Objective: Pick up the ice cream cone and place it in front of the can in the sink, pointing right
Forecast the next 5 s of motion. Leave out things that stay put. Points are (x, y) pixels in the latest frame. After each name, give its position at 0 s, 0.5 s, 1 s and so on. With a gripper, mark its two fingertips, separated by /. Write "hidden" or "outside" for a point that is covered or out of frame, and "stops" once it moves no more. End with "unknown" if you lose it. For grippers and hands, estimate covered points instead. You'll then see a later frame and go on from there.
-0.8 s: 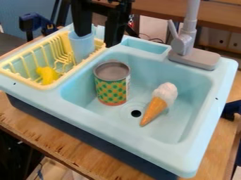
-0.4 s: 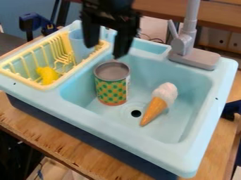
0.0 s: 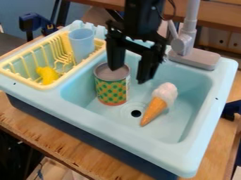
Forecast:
toy ice cream cone: (160, 102) (160, 102) (159, 101) (165, 103) (168, 101) (164, 90) (160, 88) (153, 99) (146, 110) (144, 114) (144, 114)
black robot gripper: (117, 69)/(142, 82) (125, 86)/(150, 101) (135, 100)/(159, 115) (150, 108)/(168, 121) (159, 111)/(172, 120) (156, 106)/(175, 107) (154, 107)/(175, 102) (152, 117)/(170, 108) (151, 127)/(164, 114) (151, 120)/(165, 107) (154, 102)/(171, 90)

